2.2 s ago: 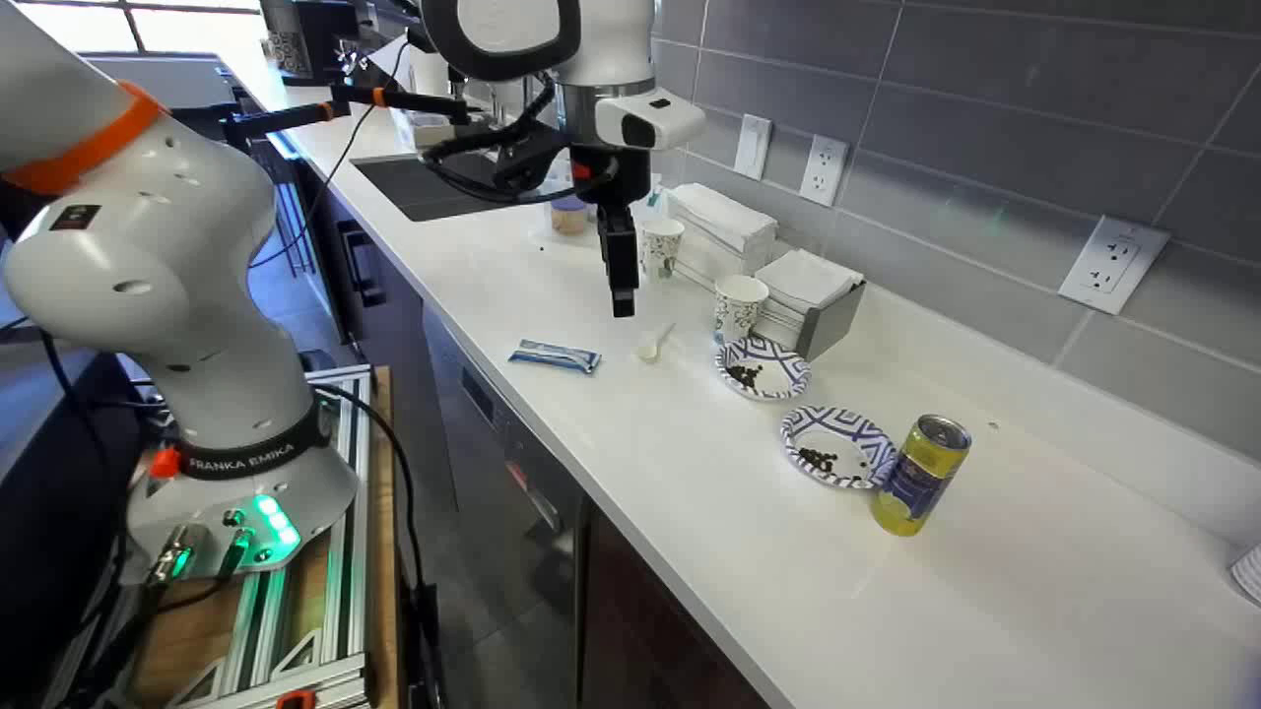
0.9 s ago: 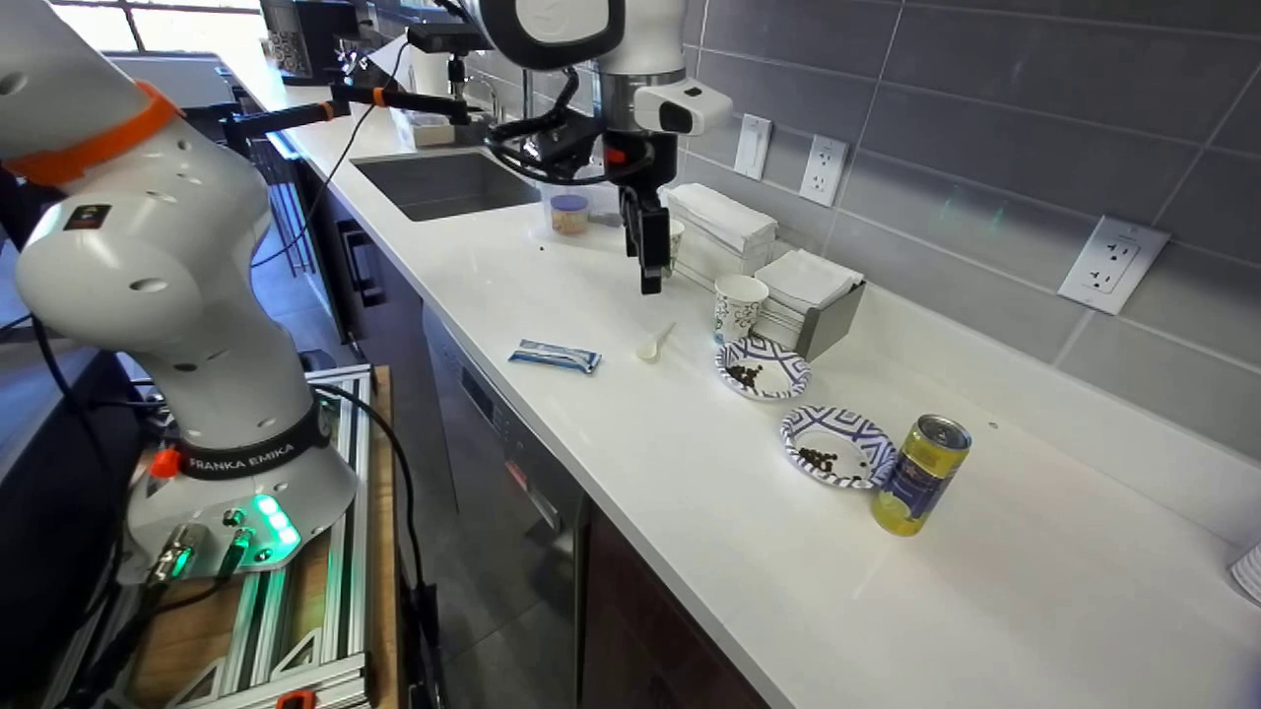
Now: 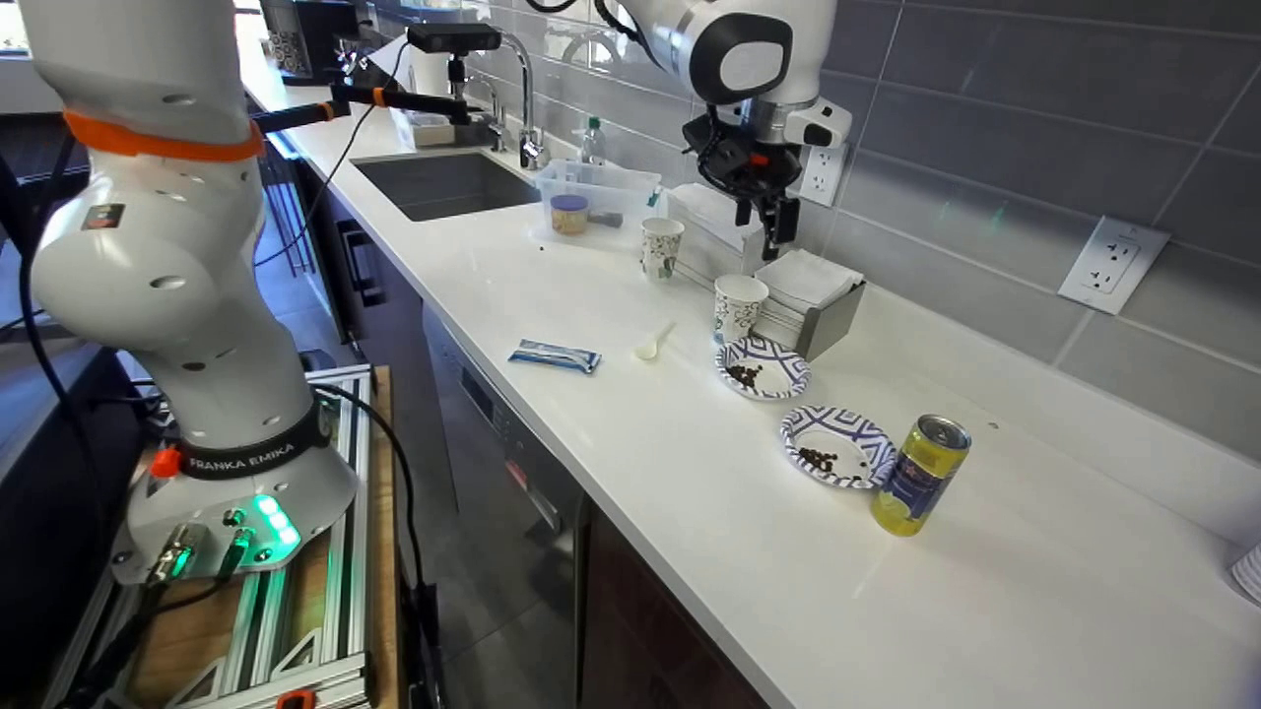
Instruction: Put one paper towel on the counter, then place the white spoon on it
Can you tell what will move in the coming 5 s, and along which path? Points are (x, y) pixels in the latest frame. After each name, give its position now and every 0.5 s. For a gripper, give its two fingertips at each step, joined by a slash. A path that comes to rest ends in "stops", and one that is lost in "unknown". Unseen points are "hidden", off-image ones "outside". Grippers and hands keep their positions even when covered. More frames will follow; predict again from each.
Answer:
gripper: (769, 259)/(742, 228) (781, 262)/(751, 232) (785, 260)/(755, 231) (789, 263)/(755, 237) (790, 275)/(754, 253) (790, 279)/(761, 262) (797, 280)/(771, 265) (810, 287)/(784, 273) (811, 289)/(789, 278) stops

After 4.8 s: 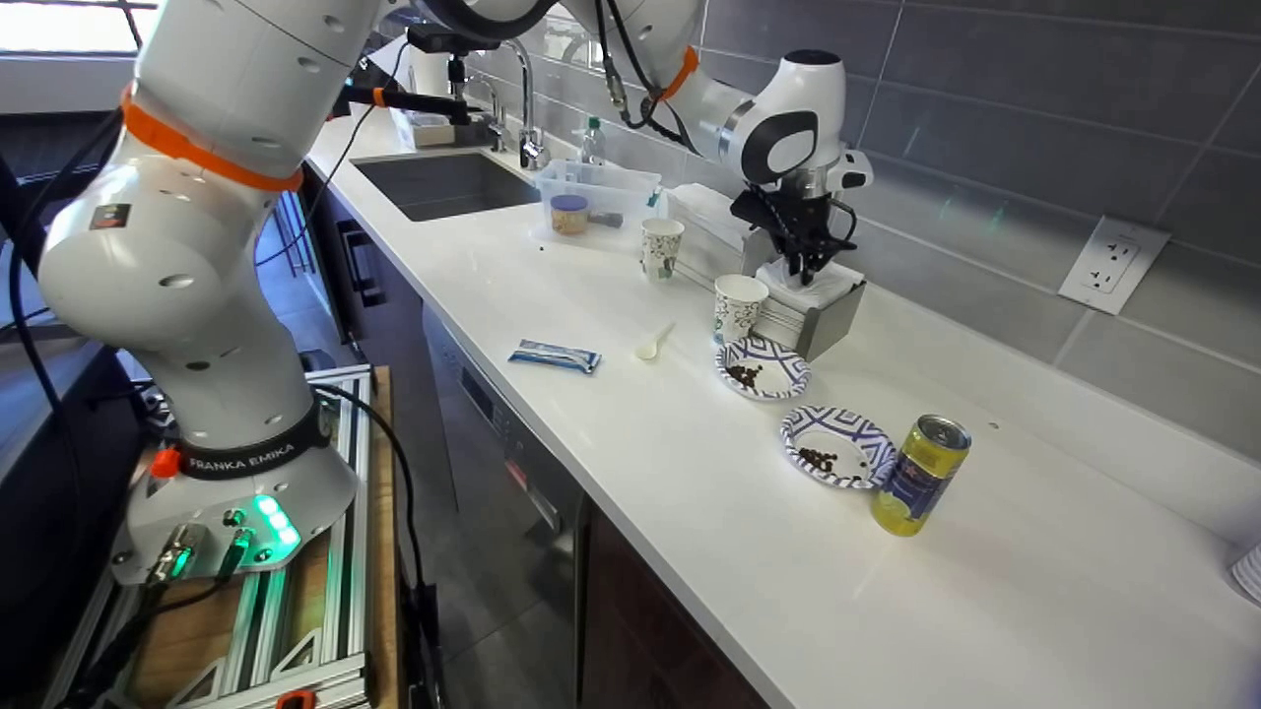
white paper towel: (806, 280) (806, 276) (806, 269) (799, 260) (733, 230) (687, 229) (653, 241) (633, 283) (628, 312) (631, 322) (633, 325)
gripper: (807, 283)/(795, 277) (806, 277)/(798, 273) (809, 267)/(801, 264) (805, 257)/(804, 256) (738, 236)/(738, 235) (696, 219)/(695, 219) (659, 237)/(659, 237) (625, 284)/(623, 283) (635, 288)/(613, 269) (652, 309)/(611, 283) (655, 308)/(613, 285)

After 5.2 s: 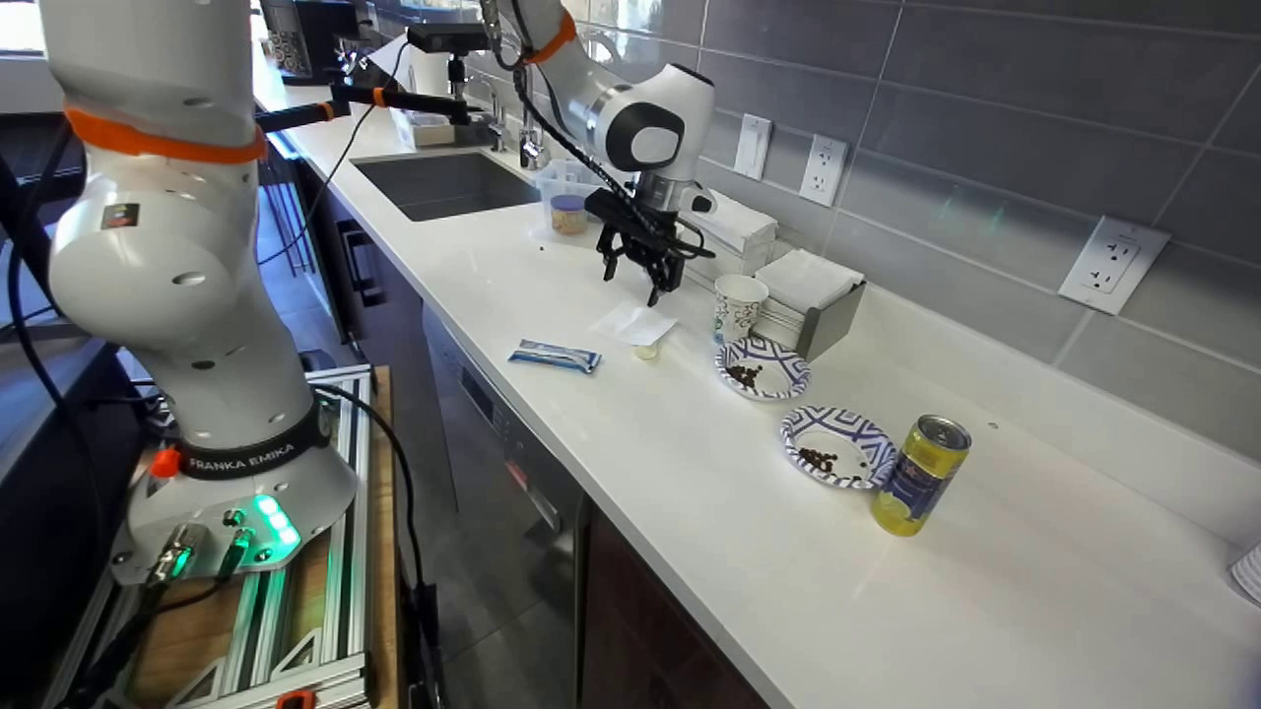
gripper: (651, 305)/(610, 282) (650, 307)/(611, 286) (651, 319)/(609, 302) (661, 327)/(619, 315) (657, 325)/(614, 314) (649, 320)/(607, 310) (661, 306)/(618, 296) (677, 329)/(646, 321) (673, 340)/(653, 335) (666, 341)/(649, 336) (663, 317)/(656, 315)

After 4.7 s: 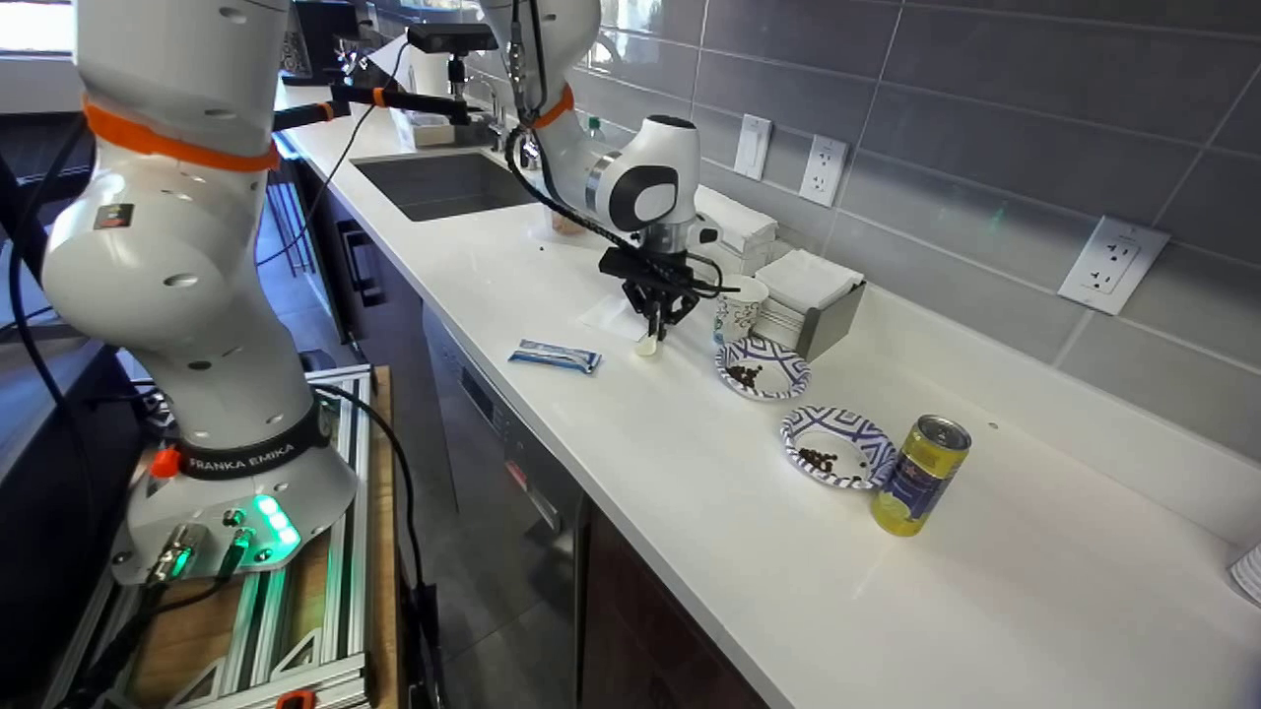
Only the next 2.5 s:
white plastic spoon: (652, 341) (645, 304) (635, 306) stops
gripper: (661, 337)/(654, 335) (655, 300)/(648, 299) (643, 300)/(637, 298) (648, 298)/(627, 293) (632, 266)/(587, 250) (617, 250)/(569, 231)

